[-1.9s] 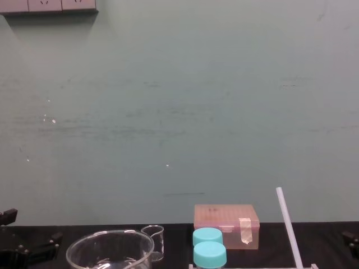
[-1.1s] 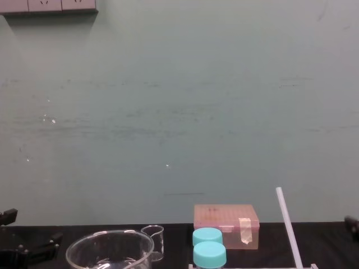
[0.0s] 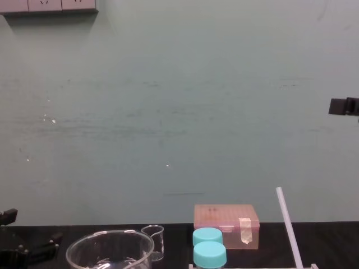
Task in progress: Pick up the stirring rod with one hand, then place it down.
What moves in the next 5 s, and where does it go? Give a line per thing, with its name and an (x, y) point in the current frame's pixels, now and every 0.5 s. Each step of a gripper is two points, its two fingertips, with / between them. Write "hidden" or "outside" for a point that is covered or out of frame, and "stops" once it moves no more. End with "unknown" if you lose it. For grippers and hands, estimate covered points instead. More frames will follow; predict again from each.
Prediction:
white stirring rod: (297, 257) (297, 257) (297, 257) (297, 257) (297, 257) (297, 257) (297, 257) (297, 257) (296, 257) (294, 257) (295, 243)
right gripper: (331, 106)/(358, 103) (315, 131)/(343, 140) (297, 160)/(324, 165) (271, 197)/(298, 199) (263, 208)/(289, 207) (258, 215)/(284, 211) (257, 217)/(283, 214) (257, 217)/(283, 214) (262, 217)/(280, 216) (268, 217)/(276, 217) (275, 201)/(277, 203)

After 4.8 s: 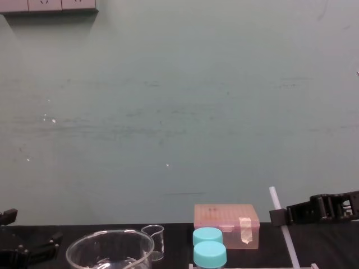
white stirring rod: (293, 257) (298, 223) (303, 188) (305, 152) (301, 115) (301, 125) (303, 130) stops
right gripper: (271, 217)/(273, 219) (281, 178)/(283, 179) (292, 138)/(293, 140) (297, 102)/(299, 103) (295, 71)/(298, 71) (295, 84)/(297, 84) (296, 89)/(298, 89) stops

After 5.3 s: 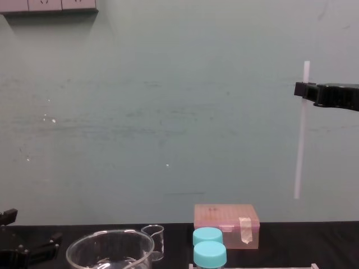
white stirring rod: (302, 130) (302, 130) (303, 96) (337, 94) (331, 142) (315, 182) (311, 205) (307, 228) (306, 246) (306, 253) (305, 257)
right gripper: (296, 89)/(298, 90) (296, 89)/(298, 90) (300, 53)/(302, 53) (330, 38)/(332, 37) (322, 82)/(323, 83) (305, 122)/(304, 124) (300, 147)/(299, 149) (295, 172)/(294, 175) (294, 191)/(292, 194) (294, 198)/(292, 202) (292, 203)/(290, 206)

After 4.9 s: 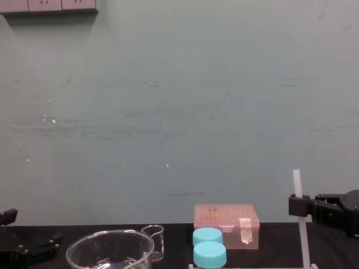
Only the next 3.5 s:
white stirring rod: (305, 257) (306, 258) (303, 257) (301, 257) (307, 258) (322, 261) (329, 266) (329, 267)
right gripper: (292, 203)/(291, 206) (292, 203)/(290, 206) (294, 200)/(286, 210) (296, 197)/(281, 213) (298, 157)/(278, 169) (300, 83)/(280, 83) (306, 76)/(337, 75) (333, 131)/(357, 131)

